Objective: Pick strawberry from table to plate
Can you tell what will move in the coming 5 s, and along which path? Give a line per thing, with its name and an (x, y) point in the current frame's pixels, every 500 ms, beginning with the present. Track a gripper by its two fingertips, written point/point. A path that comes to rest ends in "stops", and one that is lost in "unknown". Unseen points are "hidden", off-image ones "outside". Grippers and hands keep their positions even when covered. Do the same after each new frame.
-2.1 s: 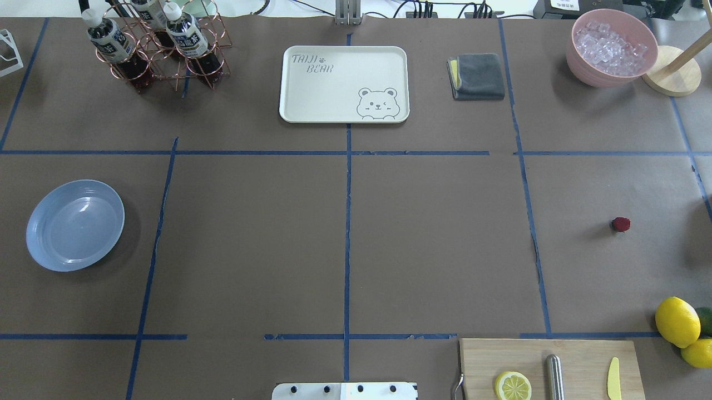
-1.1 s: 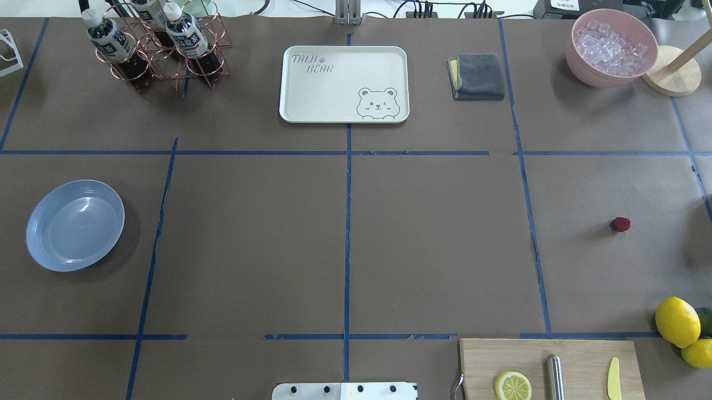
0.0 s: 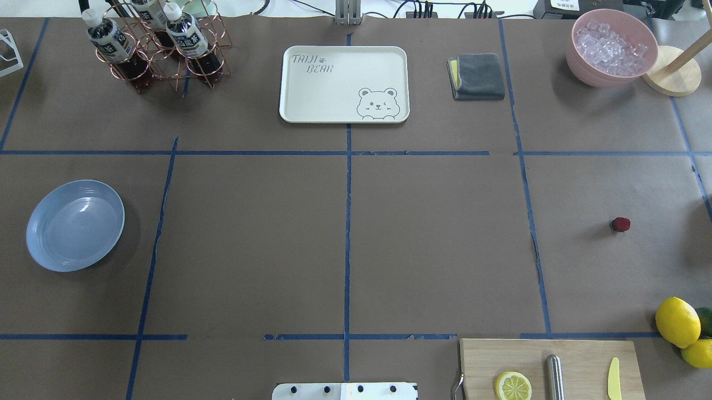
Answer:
blue plate: (76, 224) (76, 224) (76, 224) (102, 220) (154, 212) (206, 203) (263, 205) (326, 217) (344, 224) stops
robot's left gripper: outside outside/(26, 208) (20, 204)/(49, 216) (33, 210)/(57, 221) (54, 212)/(57, 213) (111, 195)/(113, 195) (242, 209)/(244, 209) (289, 223)/(291, 222) (301, 227)/(303, 227) (302, 229)/(305, 229) (294, 227)/(316, 224)
robot's right gripper: outside outside outside outside outside outside outside outside outside outside (679, 188)/outside

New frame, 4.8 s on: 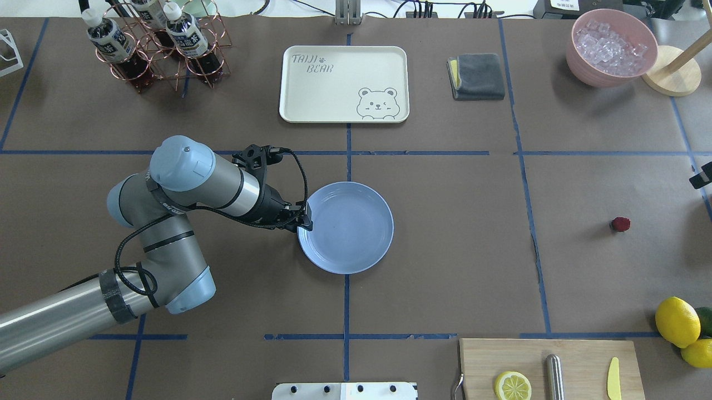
red strawberry: (621, 224) (621, 224) (621, 224) (621, 224) (621, 224) (605, 215) (590, 207) hidden hidden hidden hidden
robot's left gripper: (300, 228)/(310, 227) (289, 224)/(322, 219) (290, 223)/(323, 218) (289, 224)/(322, 218) (288, 224)/(322, 218) (287, 224)/(321, 218) (287, 222)/(321, 217) (268, 216)/(301, 210) (204, 217)/(236, 214) (183, 218)/(214, 217) (183, 218)/(214, 217)
robot's right gripper: (695, 185)/outside (642, 203)/(680, 196) (612, 216)/(647, 212) (604, 221)/(638, 218) (608, 225)/(630, 223) (604, 221)/(617, 220) (541, 199)/(555, 200) (416, 215)/(430, 219) (341, 221)/(355, 227) stops

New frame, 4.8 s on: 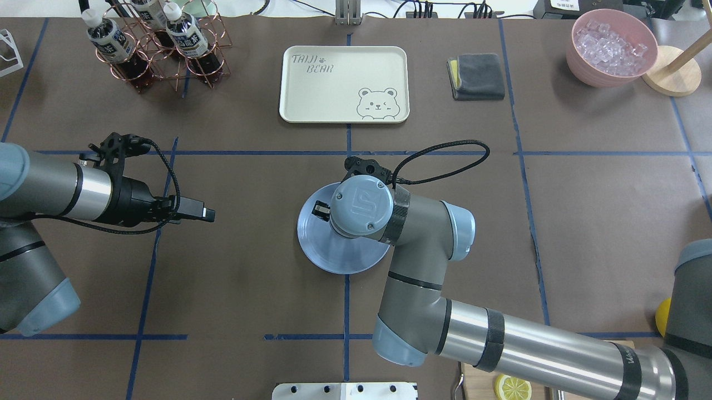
robot's left gripper: (183, 218)/(214, 217) (183, 218)/(213, 217) (182, 218)/(212, 217) (144, 213)/(175, 215) (39, 193)/(67, 207) outside outside outside outside outside outside
robot's right gripper: (337, 221)/(351, 226) (338, 222)/(351, 227) (327, 213)/(362, 227) (406, 199)/(448, 213) (556, 180)/(601, 186) (699, 171)/outside outside outside stops

